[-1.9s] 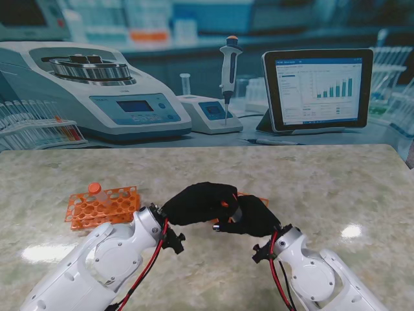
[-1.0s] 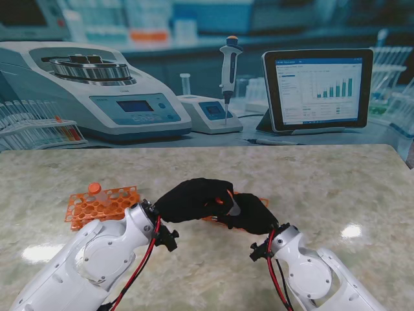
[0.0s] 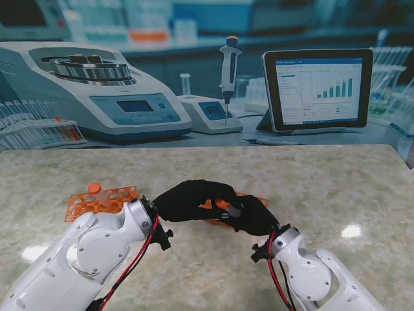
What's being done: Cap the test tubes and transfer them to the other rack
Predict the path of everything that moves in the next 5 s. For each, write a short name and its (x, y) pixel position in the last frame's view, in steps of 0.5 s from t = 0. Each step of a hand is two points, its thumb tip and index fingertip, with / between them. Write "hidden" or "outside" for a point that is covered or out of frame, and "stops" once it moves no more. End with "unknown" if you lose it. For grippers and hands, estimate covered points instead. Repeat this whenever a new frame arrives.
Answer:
orange-capped test tube: (230, 208) (229, 209) (228, 209) (227, 210) (227, 210) (224, 209) (220, 207) (214, 207) (203, 208) (193, 205) (176, 200)
left black-gloved robot hand: (227, 216)/(241, 207) (228, 217)/(241, 201) (229, 218)/(241, 196) (231, 217)/(238, 209) (232, 217)/(237, 212) (227, 213)/(233, 208) (220, 209)/(226, 205) (214, 209)/(220, 205) (206, 209)/(212, 204) (195, 205)/(200, 202) (179, 199)/(183, 196)
right black-gloved robot hand: (217, 219)/(219, 200) (215, 220)/(219, 201) (214, 220)/(219, 201) (213, 221)/(218, 202) (213, 222)/(218, 203) (212, 222)/(217, 200) (211, 222)/(216, 196) (210, 223)/(213, 194) stops

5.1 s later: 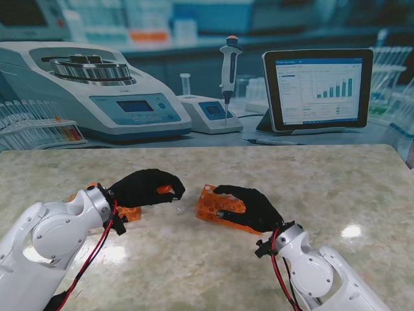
orange-capped test tube: (173, 199) (156, 195) (141, 193) (131, 192) (126, 192) (121, 192) (119, 193) (120, 195) (120, 199) stops
left black-gloved robot hand: (176, 198)/(180, 195) (159, 194)/(163, 190) (146, 191)/(149, 189) (136, 190)/(139, 188) (130, 190)/(133, 187) (125, 189)/(128, 186) (124, 190)/(127, 187) (126, 193)/(129, 190) (124, 199)/(129, 196) (127, 199)/(134, 195) (134, 193)/(141, 187)

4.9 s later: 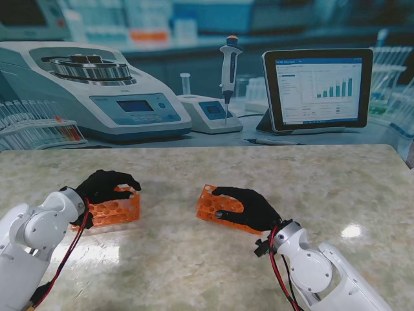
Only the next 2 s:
left black-gloved robot hand: (132, 195)/(140, 189) (142, 185)/(149, 178) (171, 185)/(175, 174) (186, 187)/(188, 174) (184, 192)/(186, 180)
right black-gloved robot hand: (215, 214)/(212, 192) (215, 213)/(212, 192) (226, 209)/(224, 189) (234, 205)/(233, 186) (240, 200)/(240, 184)

